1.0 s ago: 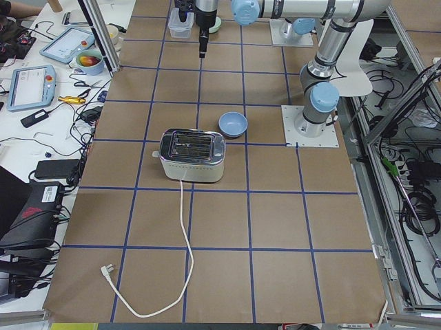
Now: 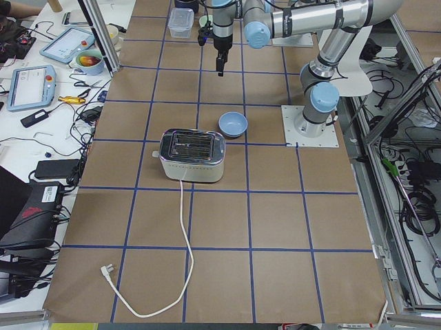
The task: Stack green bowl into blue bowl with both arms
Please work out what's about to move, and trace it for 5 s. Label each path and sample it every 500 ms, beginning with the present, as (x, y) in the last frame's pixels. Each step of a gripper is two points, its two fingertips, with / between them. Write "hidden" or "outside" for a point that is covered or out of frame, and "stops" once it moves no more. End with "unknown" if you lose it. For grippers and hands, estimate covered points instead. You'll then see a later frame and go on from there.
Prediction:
blue bowl: (233, 124) (233, 124) (233, 124) (233, 124) (233, 124) (230, 118) (221, 104) (207, 80) (201, 70) stops
green bowl: (210, 24) (210, 24) (210, 24) (210, 24) (210, 24) (210, 24) (210, 24) hidden hidden hidden (196, 28)
left gripper: (220, 76)/(220, 73) (224, 96)/(225, 93) (239, 118)/(240, 114) (238, 118)/(240, 114) (238, 118)/(239, 115) (233, 110)/(234, 107) (223, 96)/(224, 93) (206, 72)/(207, 69) (194, 59)/(195, 56) (187, 53)/(187, 50) (181, 49)/(182, 45)
right gripper: outside outside outside outside outside outside (216, 19)/(217, 16) (215, 20)/(217, 17) (211, 20)/(213, 18) (206, 20)/(207, 18) (201, 23)/(203, 21)

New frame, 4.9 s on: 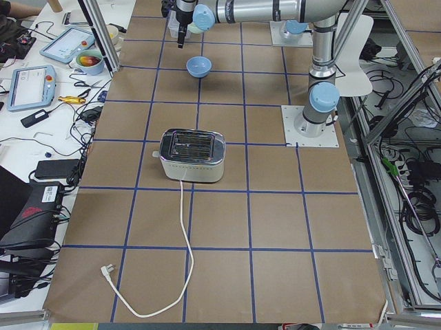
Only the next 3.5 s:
green bowl: (196, 25) (196, 41) (196, 56) (198, 59) (199, 62) stops
left gripper: (180, 48)/(181, 45) (188, 52)/(188, 48) (195, 55)/(195, 52) (196, 55)/(196, 52) stops
right gripper: (201, 21)/(203, 19) (202, 36)/(203, 34) (202, 51)/(204, 49) (201, 51)/(203, 49) (201, 51)/(202, 48) (200, 50)/(201, 46) (199, 46)/(200, 43) (199, 44)/(200, 41)

